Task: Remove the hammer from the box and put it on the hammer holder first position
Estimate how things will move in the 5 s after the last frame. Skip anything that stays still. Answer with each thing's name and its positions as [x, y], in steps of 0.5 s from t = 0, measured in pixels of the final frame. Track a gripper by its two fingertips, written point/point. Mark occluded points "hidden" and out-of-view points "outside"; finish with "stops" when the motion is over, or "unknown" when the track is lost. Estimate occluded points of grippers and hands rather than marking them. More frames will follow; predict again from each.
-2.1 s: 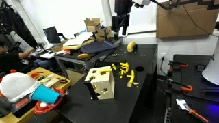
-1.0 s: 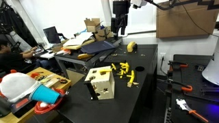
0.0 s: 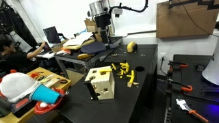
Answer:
gripper: [110, 44]/[108, 49] [105, 50]/[104, 55] [104, 54]/[103, 59] [107, 60]/[107, 66] [103, 66]/[103, 74] [104, 67]/[103, 75] [104, 65]/[102, 73] [106, 66]/[104, 73] [105, 69]/[105, 73] [105, 70]/[104, 72] [104, 70]/[104, 71]

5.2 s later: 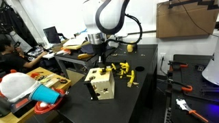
gripper: [105, 69]/[104, 71] [103, 62]/[102, 69] [100, 55]/[98, 62] [100, 53]/[99, 61] [100, 53]/[99, 61] [100, 53]/[99, 61] [100, 53]/[99, 61] [100, 53]/[99, 61] [100, 53]/[99, 61] [100, 54]/[99, 61] [101, 55]/[99, 63]

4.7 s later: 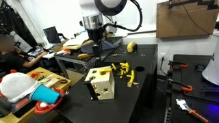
yellow T-handle hammer: [105, 72] [105, 72] [105, 72] [105, 72] [105, 72] [105, 72] [106, 73] [105, 73] [104, 71] [101, 65] [99, 59]
gripper: [101, 54]/[99, 62] [101, 56]/[99, 64] [101, 60]/[100, 68] [103, 63]/[102, 71] [104, 65]/[104, 73] [104, 67]/[104, 75] [105, 70]/[104, 75] [105, 72]/[104, 74] [102, 69]/[102, 71] [99, 63]/[99, 64] [97, 58]/[97, 60]

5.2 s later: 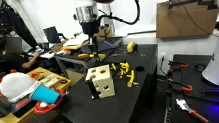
yellow T-handle hammer: [98, 57] [100, 55] [102, 52] [104, 51] [104, 51] [104, 52] [105, 52] [108, 50] [113, 48] [115, 47] [116, 47]
gripper: [96, 56]/[96, 57] [99, 54]/[98, 55] [101, 51]/[100, 52] [103, 50]/[101, 50] [105, 50]/[103, 50] [104, 50]/[102, 50] [105, 52]/[103, 52] [109, 49]/[107, 49] [114, 47]/[113, 47] [117, 46]/[115, 46] [117, 47]/[116, 46]

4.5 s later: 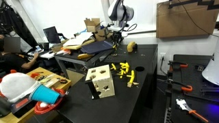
yellow T-handle hammer: [115, 47] [116, 47] [118, 47] [119, 48] [119, 50] [120, 49] [121, 50] [120, 51] stops
gripper: [116, 46]/[115, 46] [117, 47]/[116, 46] [121, 48]/[119, 47] [120, 47]/[118, 46] [120, 49]/[119, 49] [121, 49]/[120, 48] [122, 49]/[120, 49] [122, 50]/[120, 49] [120, 50]/[119, 50] stops

